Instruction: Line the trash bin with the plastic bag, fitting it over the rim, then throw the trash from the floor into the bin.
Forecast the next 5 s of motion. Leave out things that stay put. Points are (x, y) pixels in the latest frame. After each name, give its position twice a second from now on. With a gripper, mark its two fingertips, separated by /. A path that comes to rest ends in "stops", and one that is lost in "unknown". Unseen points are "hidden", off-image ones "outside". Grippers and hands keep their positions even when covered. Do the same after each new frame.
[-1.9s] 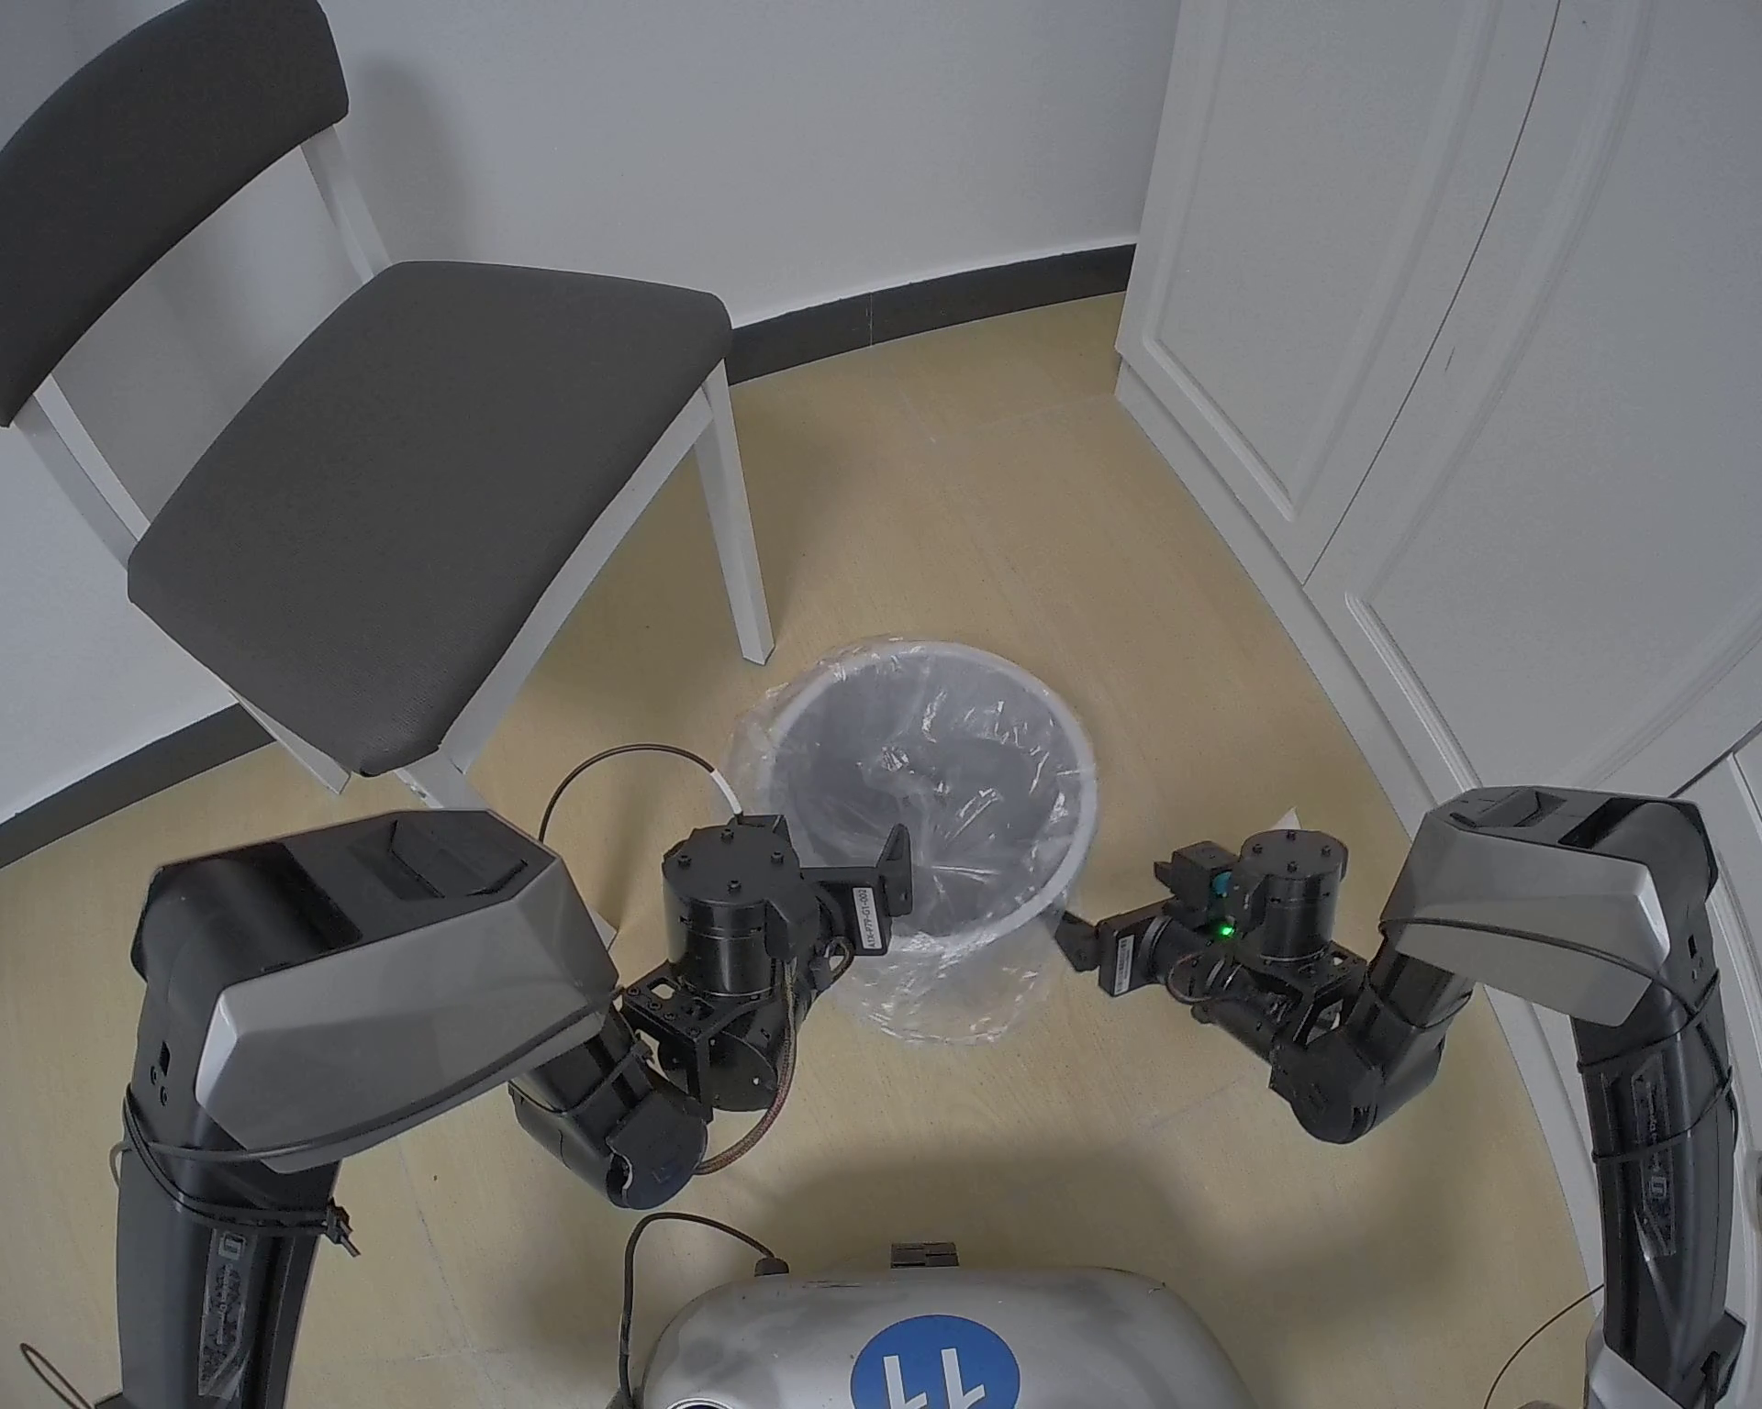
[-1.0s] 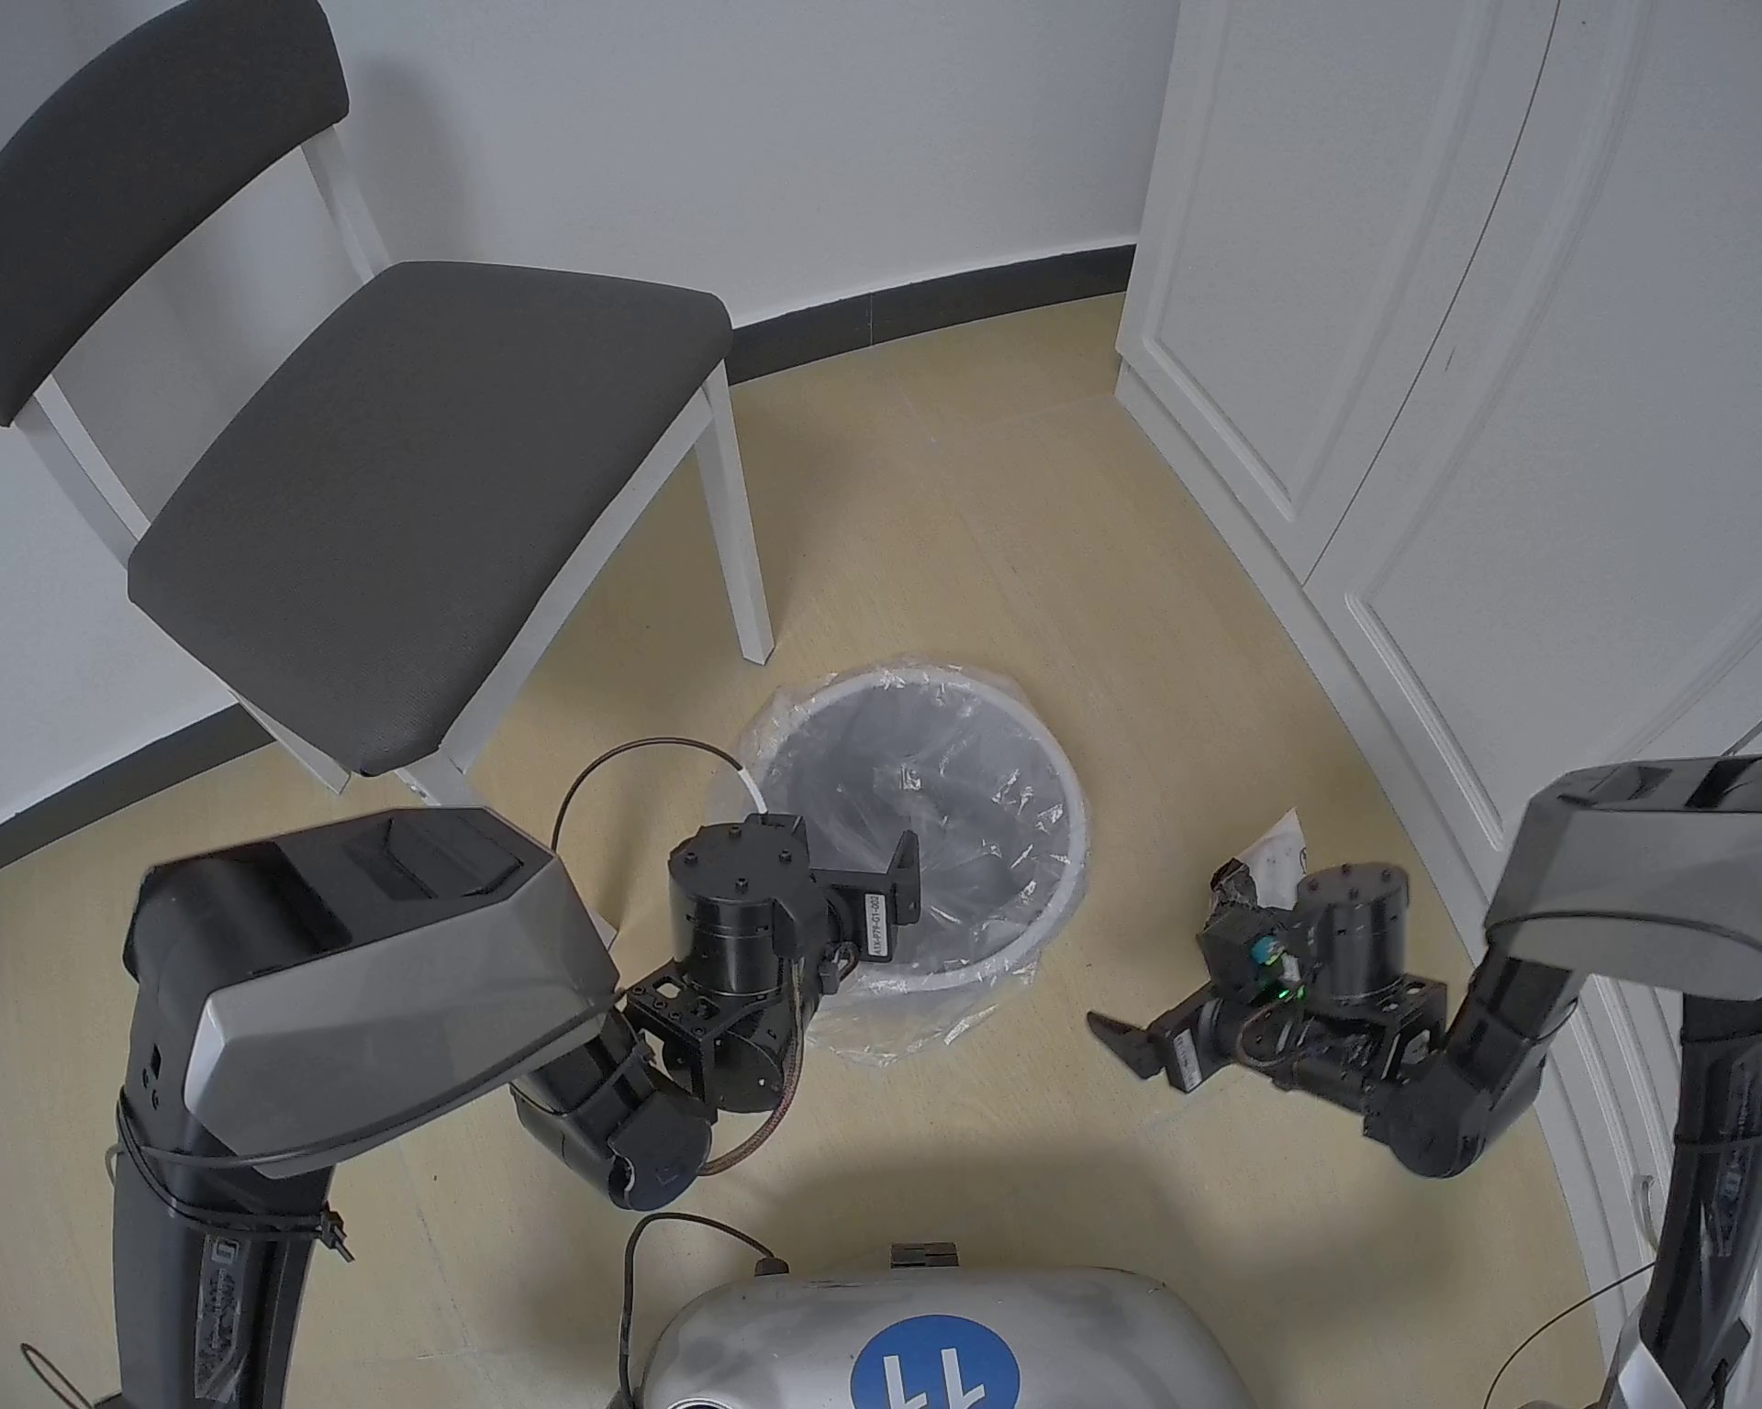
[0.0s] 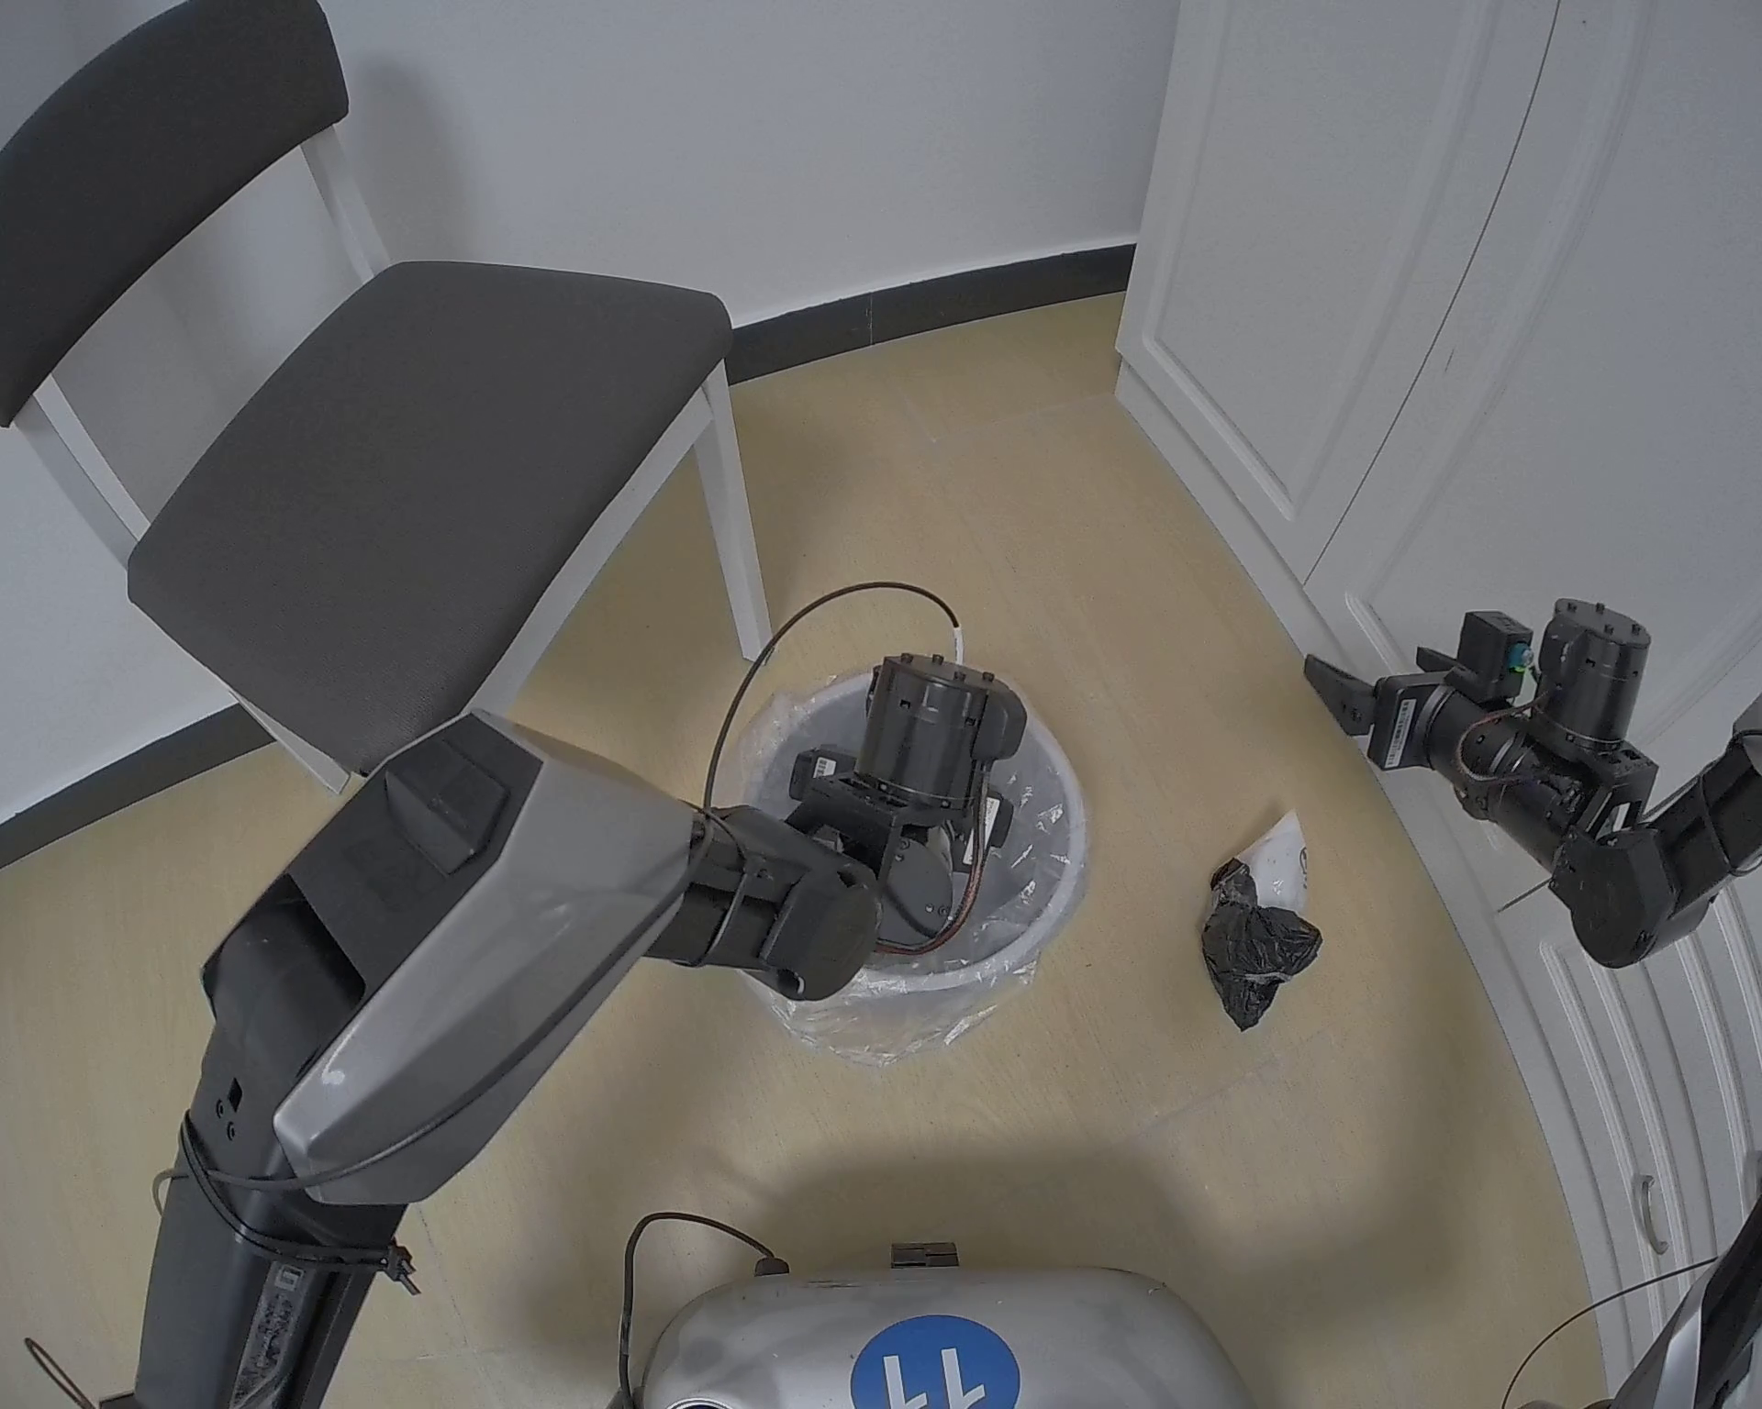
robot's left gripper: (835, 762)/(973, 797) (844, 766)/(974, 806) (871, 732)/(1000, 764) (878, 748)/(1006, 777) (909, 813)/(1034, 853) (869, 794)/(997, 832) (790, 780)/(915, 821) (794, 760)/(922, 801) (736, 770)/(883, 791) (588, 798)/(741, 802) (512, 803)/(658, 796)
robot's right gripper: (1313, 664)/(1419, 656) (1352, 625)/(1456, 623) (1358, 621)/(1462, 619) (1356, 630)/(1460, 626) (1363, 631)/(1466, 626) (1364, 633)/(1467, 626) (1367, 634)/(1469, 627) (1372, 632)/(1474, 625) (1375, 631)/(1477, 625) (1285, 711)/(1391, 704) (1118, 800)/(1225, 808)

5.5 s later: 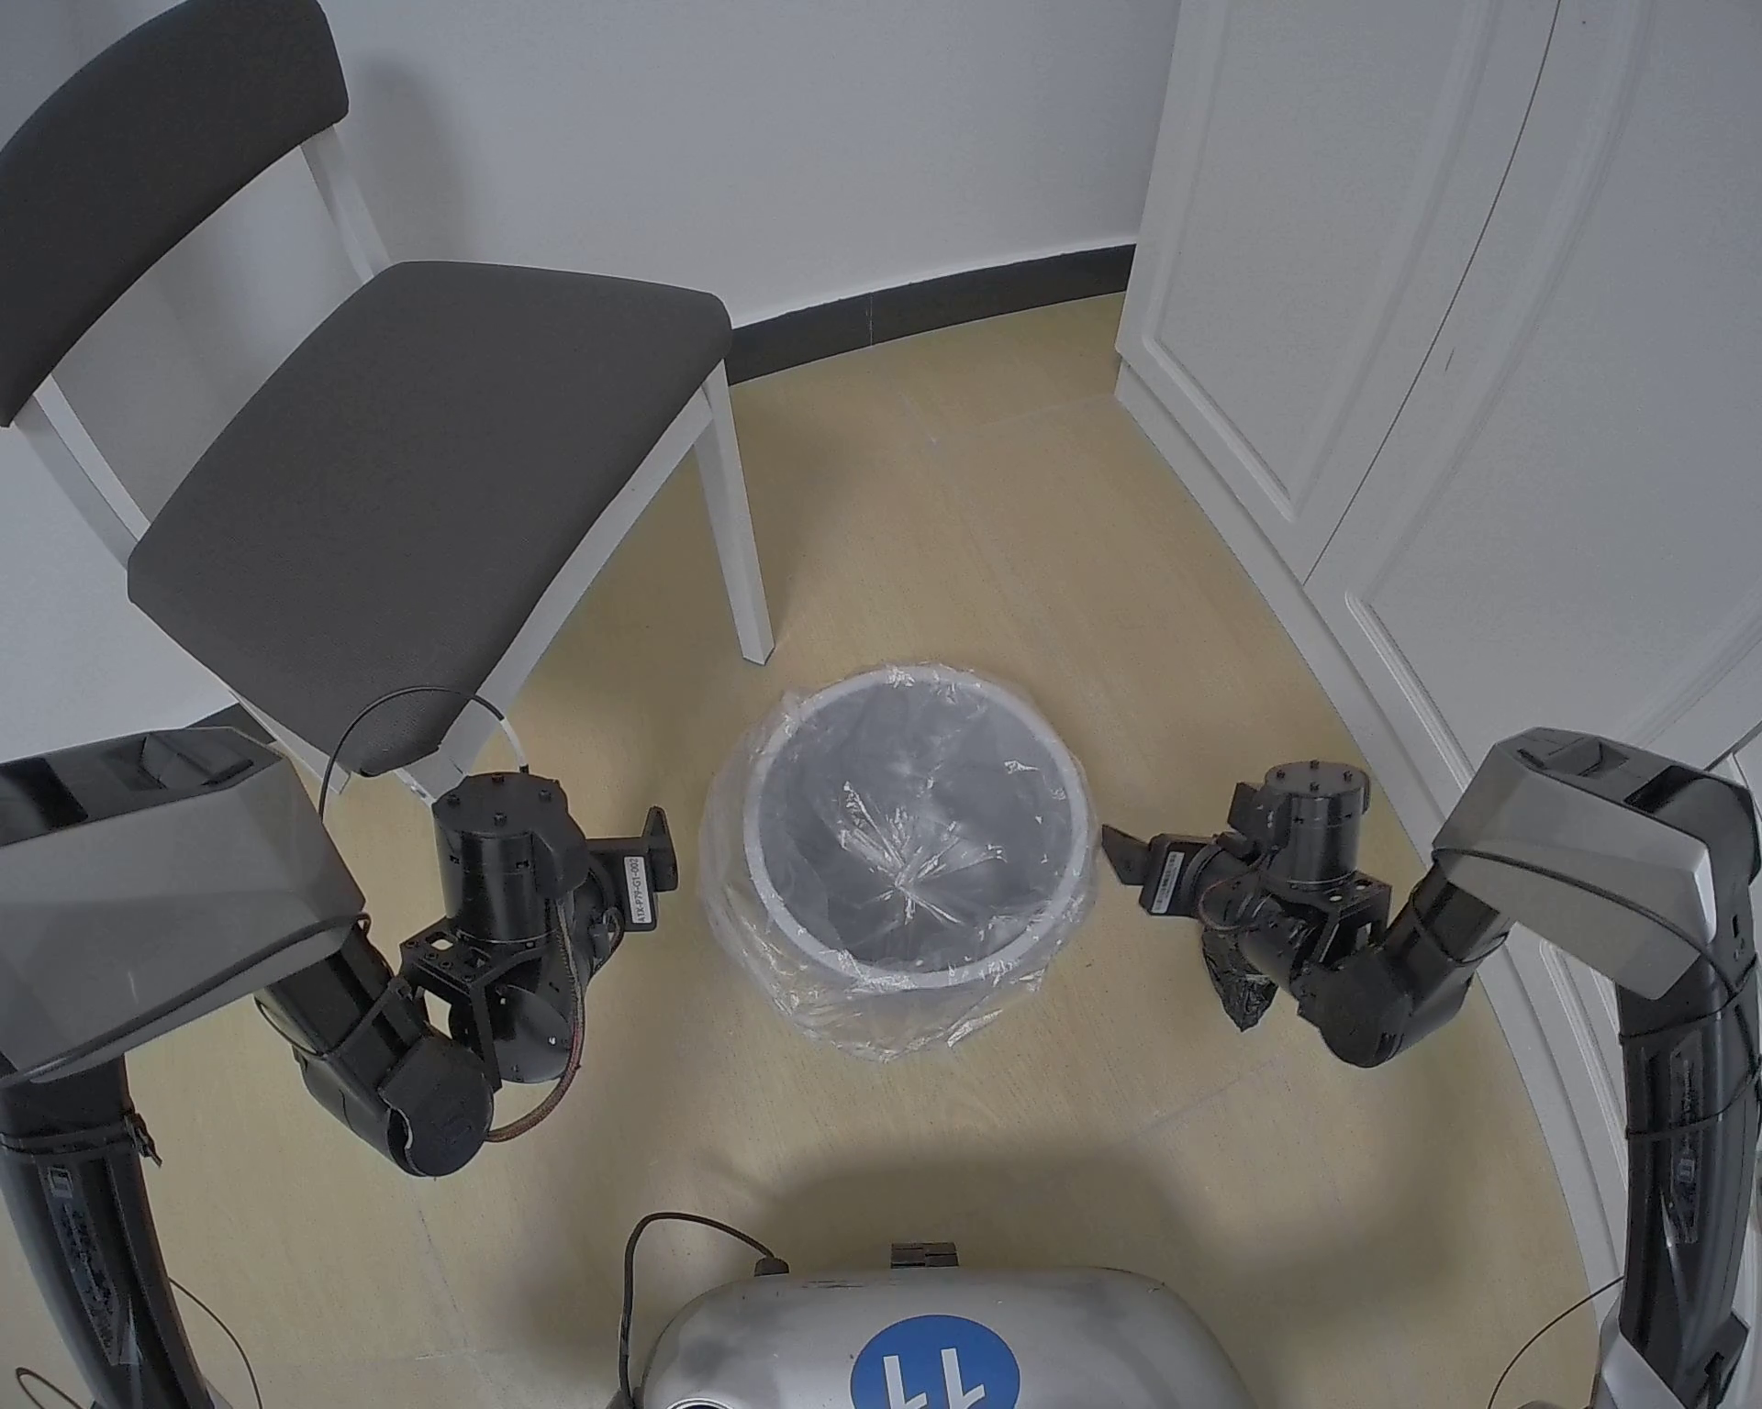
robot's left gripper: (509, 827)/(653, 821) (515, 840)/(656, 836) (504, 837)/(645, 830) (492, 826)/(633, 819) (494, 832)/(634, 825) (475, 790)/(620, 780) (434, 723)/(585, 704) (438, 723)/(588, 706) (454, 746)/(604, 734) (476, 766)/(627, 758) (513, 786)/(670, 786)
robot's right gripper: (1108, 832)/(1214, 841) (1049, 914)/(1153, 916) (1075, 945)/(1182, 929) (1118, 839)/(1227, 838) (1048, 856)/(1150, 873) (1065, 942)/(1171, 933) (1120, 886)/(1230, 870) (1117, 790)/(1226, 790) (1060, 857)/(1162, 857) (1068, 921)/(1170, 906) (1104, 842)/(1209, 834)

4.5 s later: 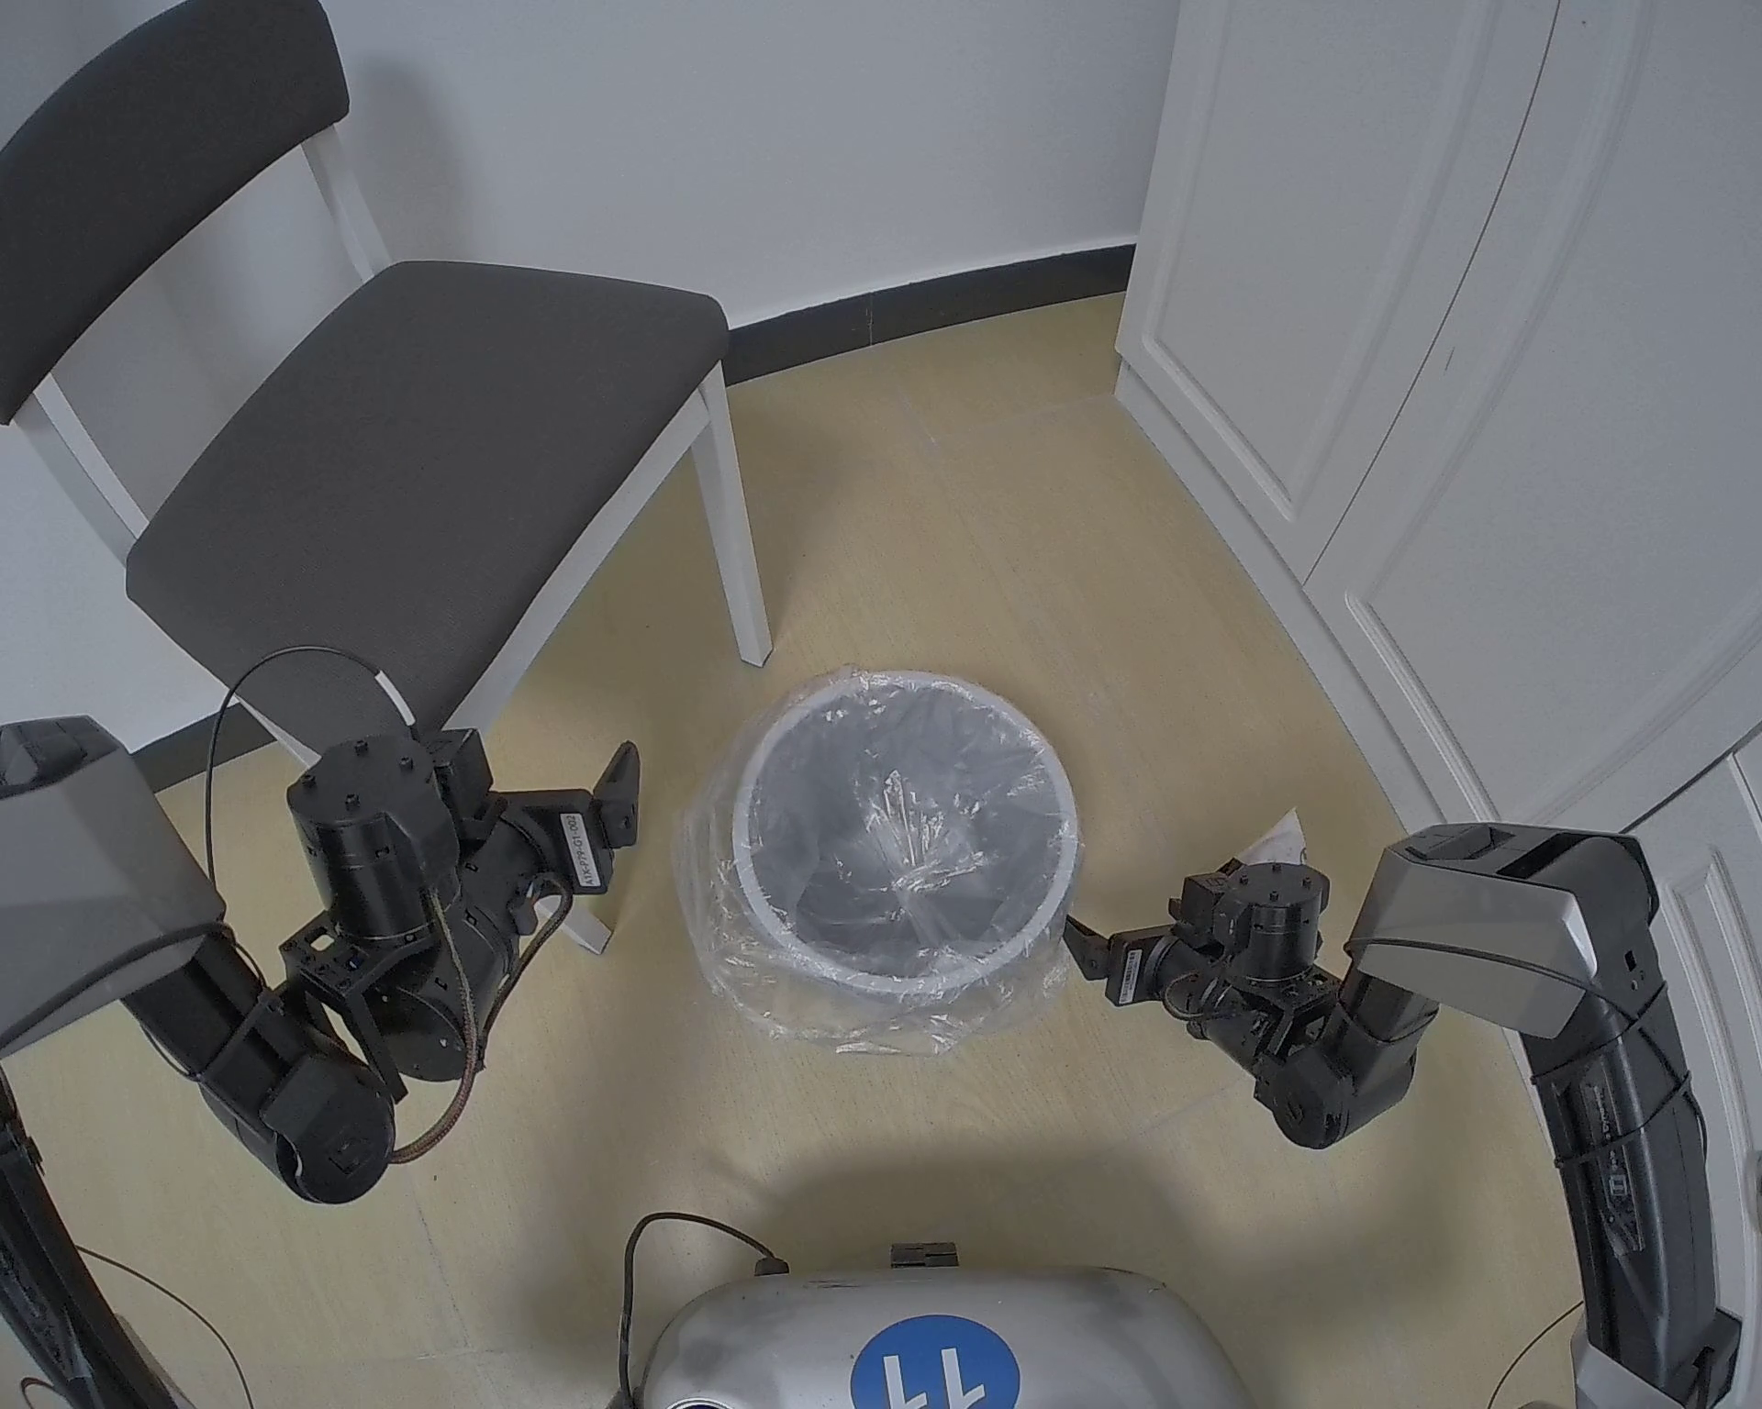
crumpled black and white trash: (1261, 925) (1261, 925) (1261, 925) (1261, 925) (1261, 925) (1261, 928) (1262, 936) (1263, 945) (1270, 931) (1294, 863) (1266, 716)
robot's left gripper: (476, 766)/(627, 758) (513, 786)/(670, 786) (530, 788)/(693, 791) (528, 786)/(691, 788) (530, 792)/(693, 796) (525, 812)/(688, 818) (534, 824)/(695, 833) (546, 833)/(705, 845) (546, 837)/(705, 849) (543, 826)/(704, 837) (545, 798)/(716, 811)
robot's right gripper: (1068, 921)/(1170, 906) (1104, 842)/(1209, 834) (1046, 909)/(1150, 900) (1093, 926)/(1198, 899) (1162, 892)/(1268, 878) (1221, 880)/(1321, 885) (1205, 896)/(1297, 909) (1191, 914)/(1280, 933) (1232, 939)/(1241, 941) (1263, 844)/(1272, 847) (1265, 693)/(1275, 700)

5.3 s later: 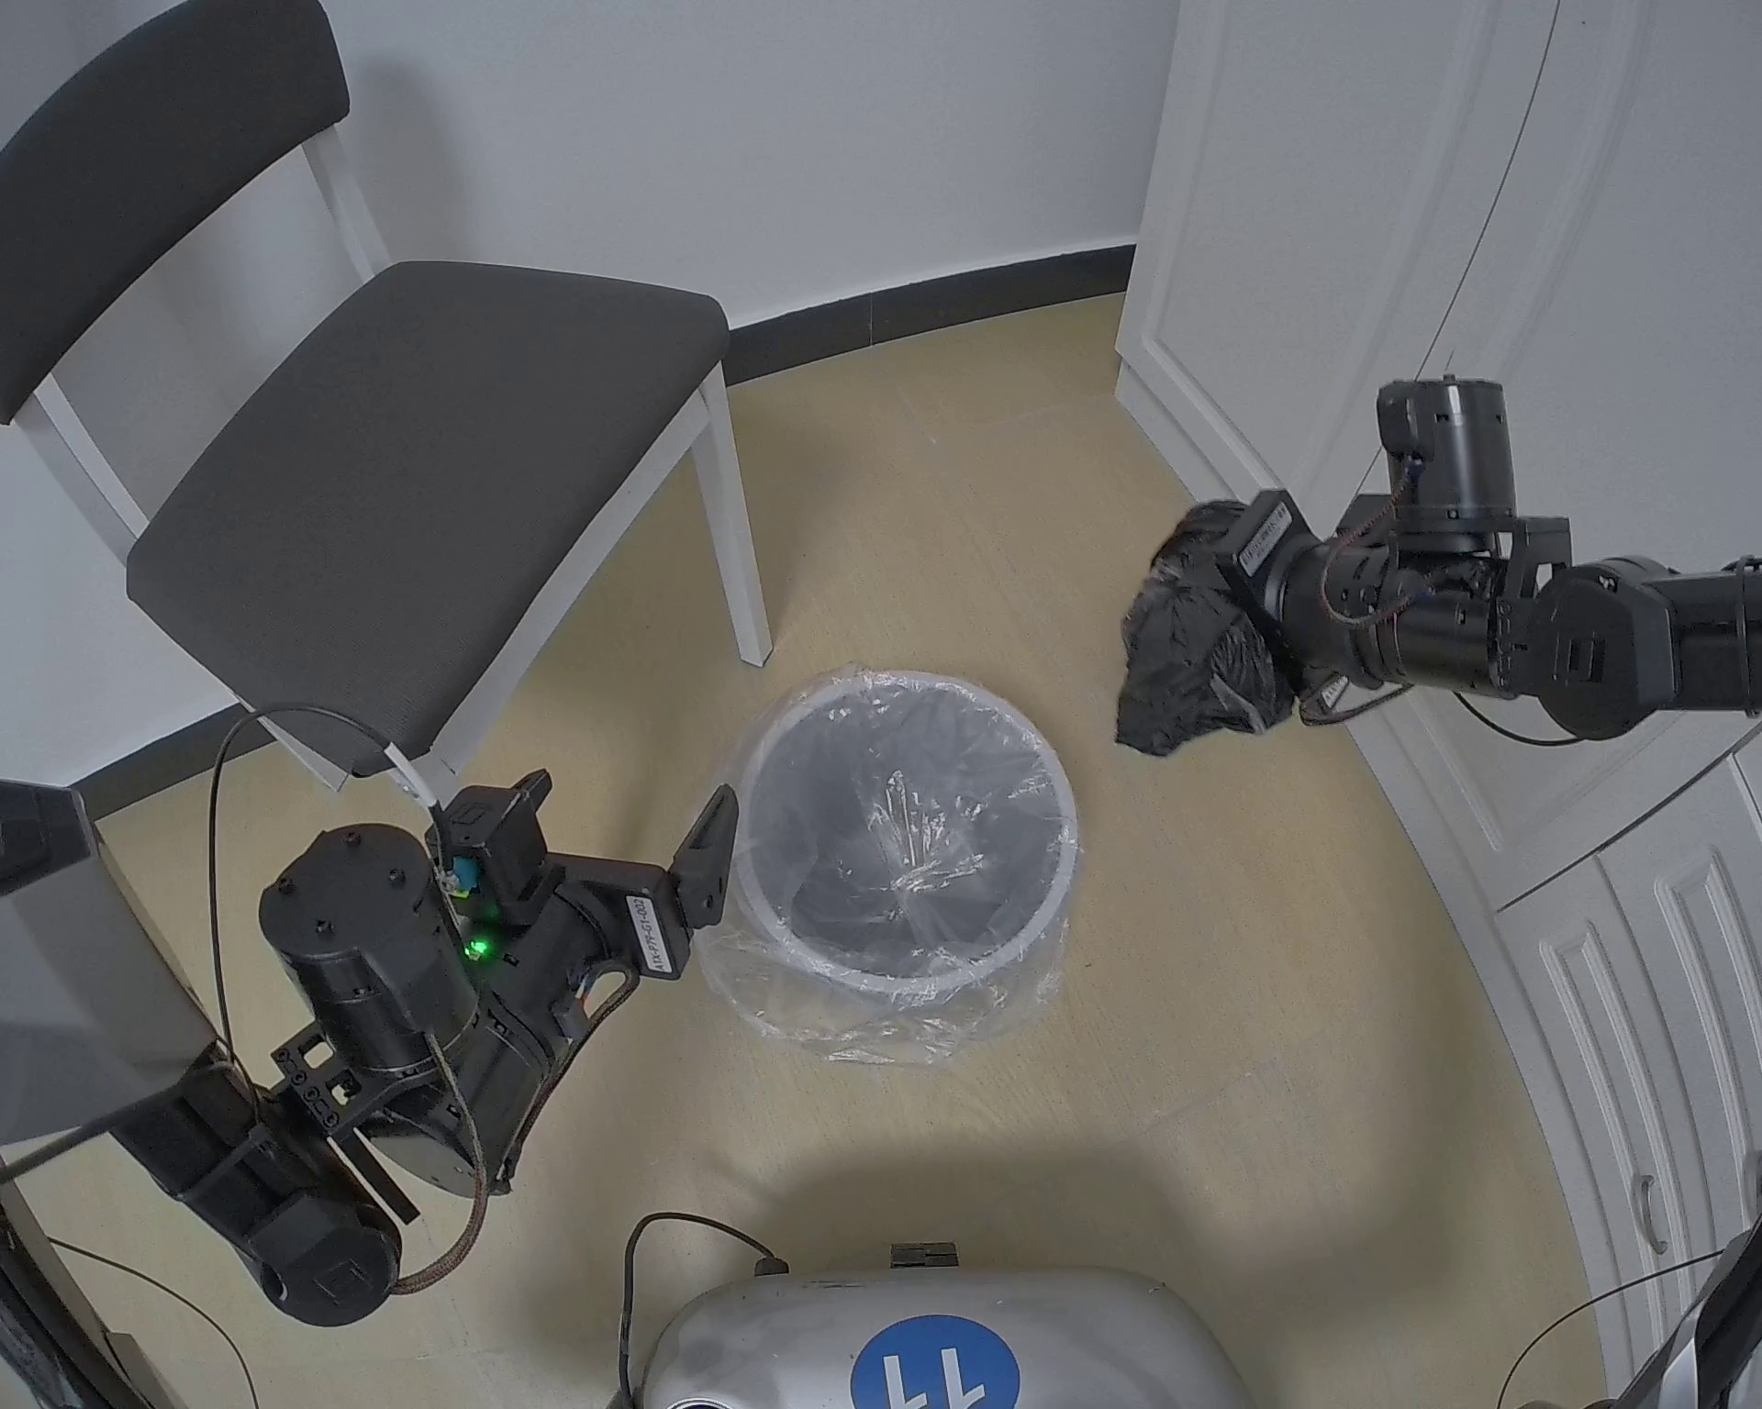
crumpled black and white trash: (1220, 625) (1002, 622) (881, 820) (884, 872) (906, 876) stops
robot's left gripper: (549, 788)/(724, 803) (543, 772)/(723, 791) (560, 796)/(737, 819) (568, 816)/(742, 841) (576, 834)/(746, 860) (576, 834)/(746, 860) (576, 835)/(746, 861) (572, 833)/(743, 859) (569, 834)/(739, 861) (552, 823)/(720, 845) (366, 608)/(522, 578)
robot's right gripper: (1182, 588)/(1190, 599) (974, 593)/(982, 606) (843, 785)/(853, 796) (850, 832)/(858, 841) (873, 850)/(882, 859) (832, 817)/(908, 895) (829, 810)/(917, 896) (842, 806)/(959, 850) (899, 888)/(1030, 864) (925, 789)/(1061, 753) (1091, 661)/(1228, 622)

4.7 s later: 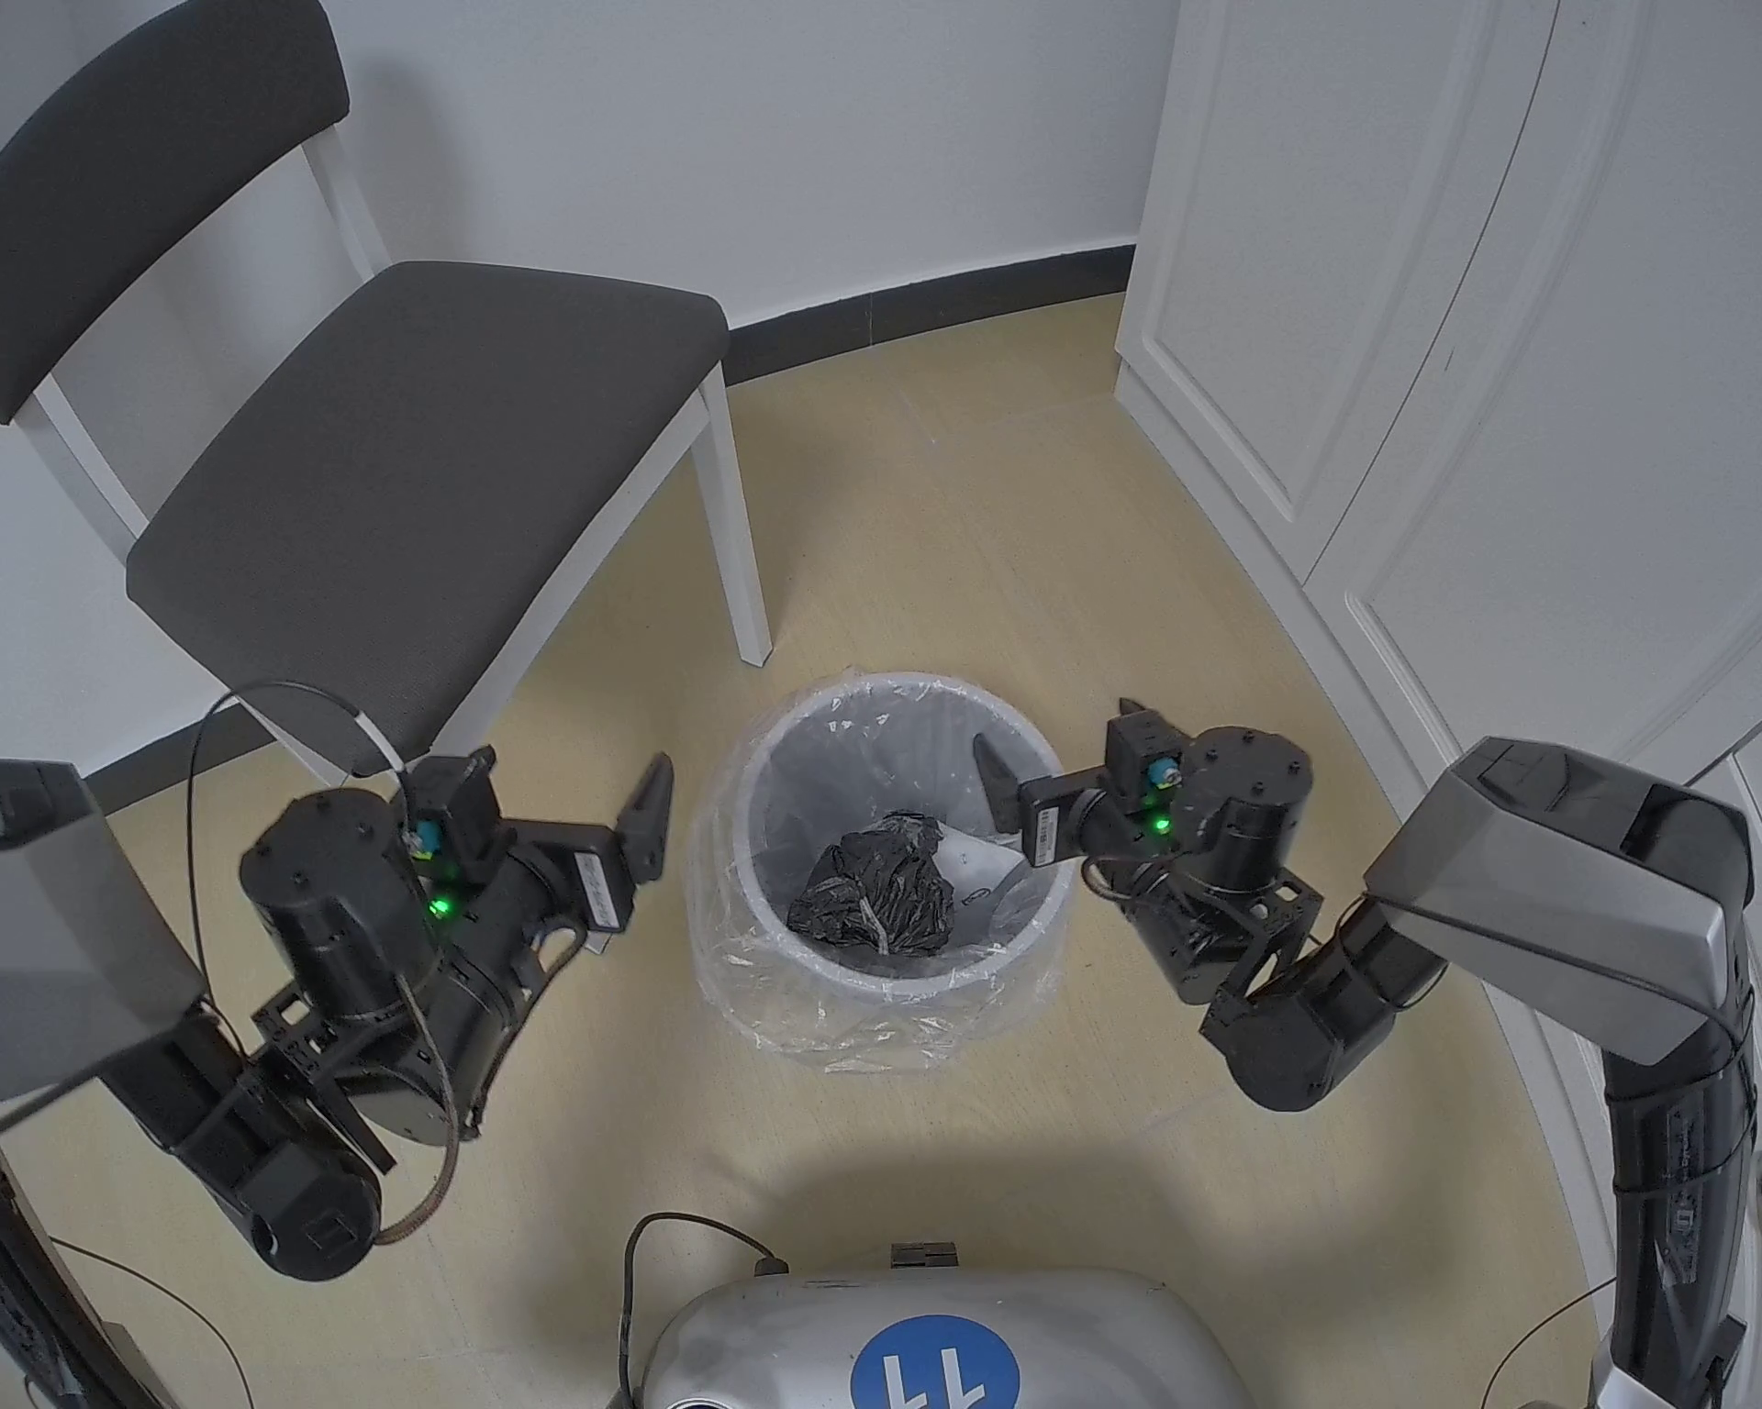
robot's left gripper: (494, 762)/(661, 770) (309, 541)/(459, 495) (252, 479)/(401, 422) (129, 447)/(276, 409) outside/(135, 441) outside/(46, 474) outside outside outside outside outside
robot's right gripper: (983, 741)/(1120, 707) (1131, 635)/(1266, 599) (1213, 544)/(1347, 523) (1362, 490)/(1491, 487) (1523, 486)/(1651, 510) (1551, 593)/(1671, 610) (1727, 666)/outside outside outside outside outside

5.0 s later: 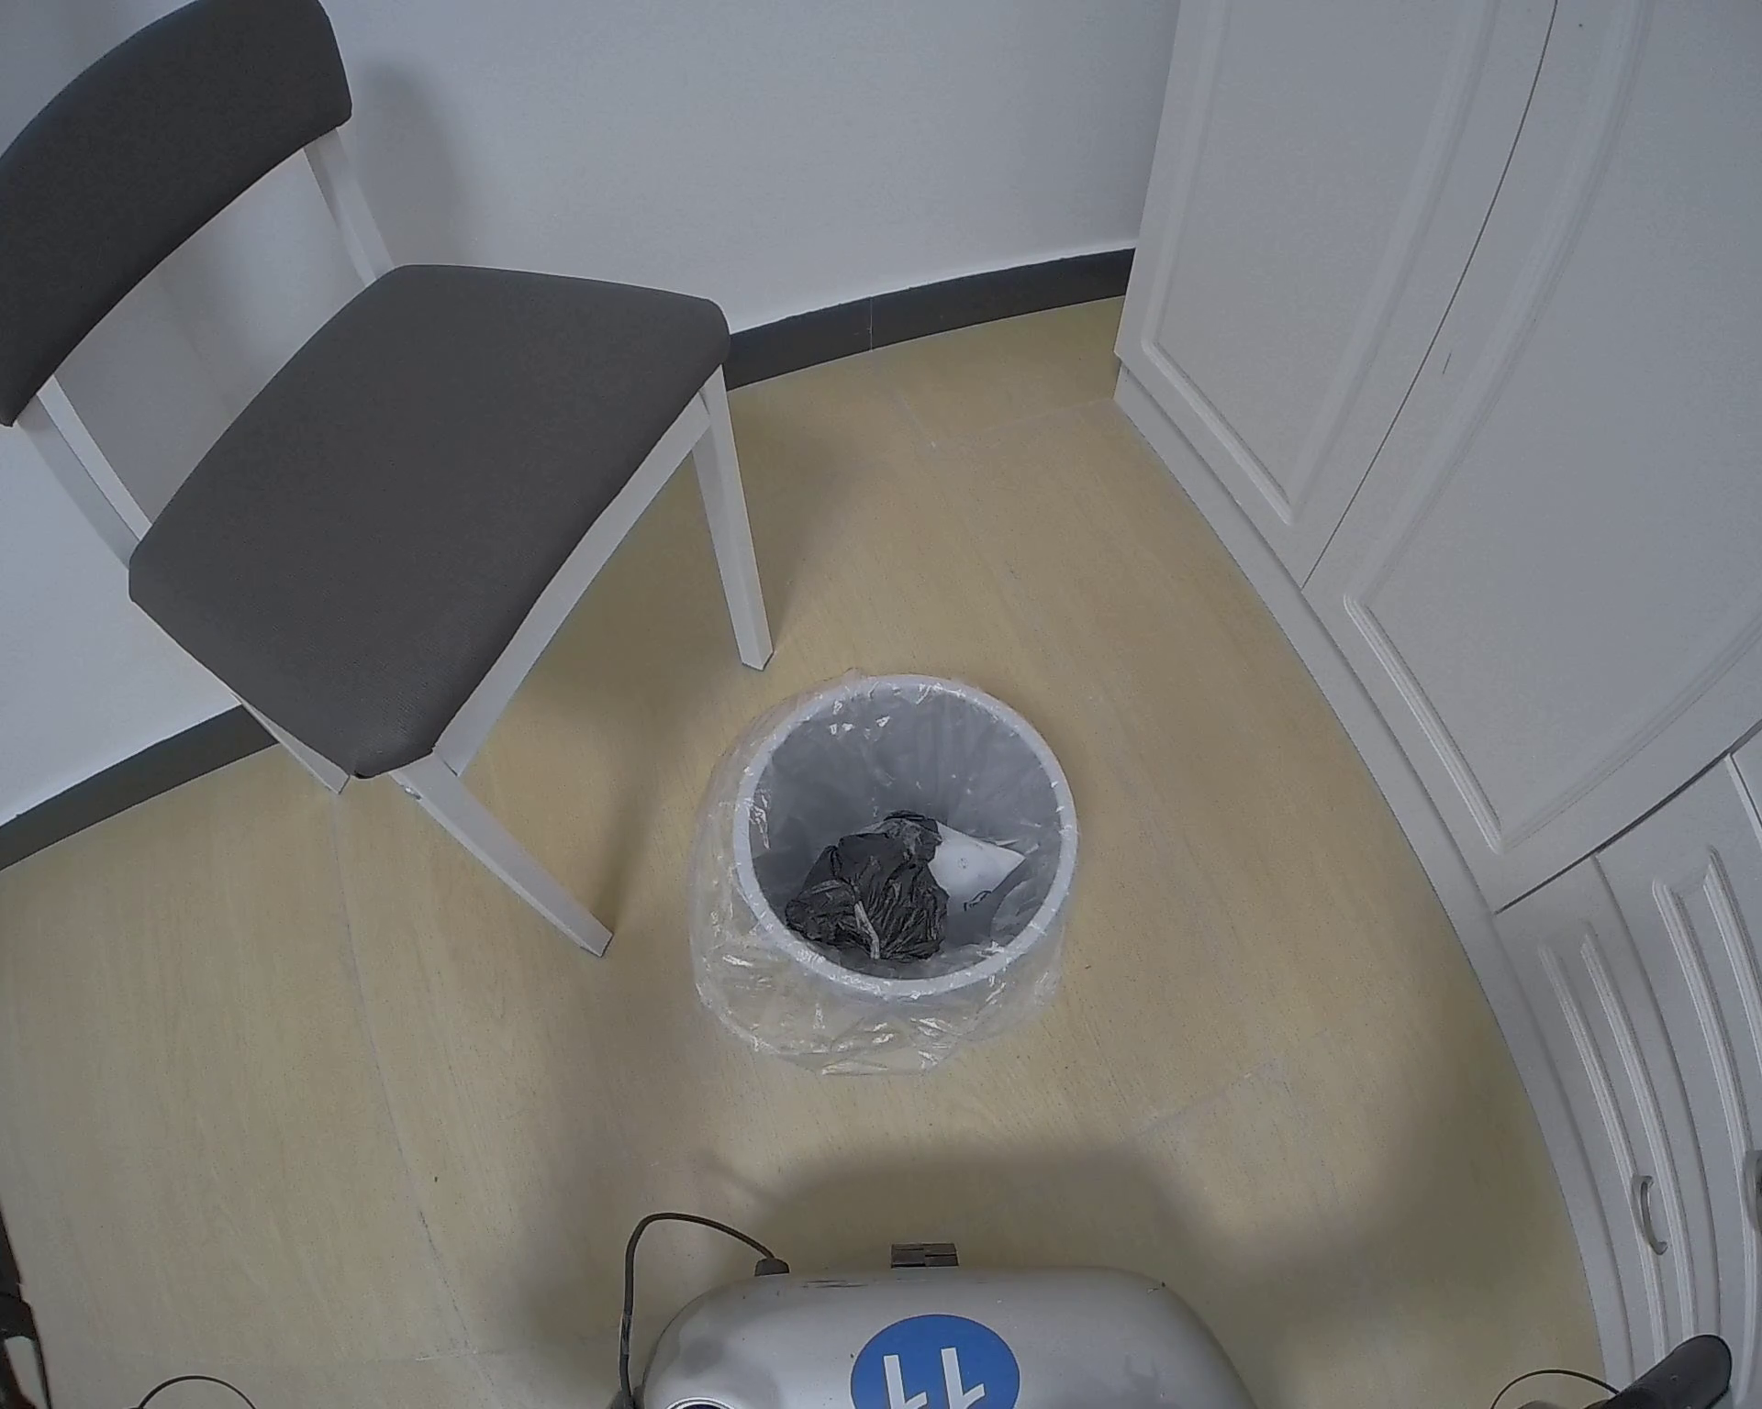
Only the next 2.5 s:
robot's left gripper: outside (49, 1164)/(167, 1215) (81, 1185)/(207, 1249) stops
robot's right gripper: outside (1740, 1098)/outside (1688, 1150)/outside (1657, 1182)/(1748, 1121) (1641, 1199)/(1735, 1137) unknown

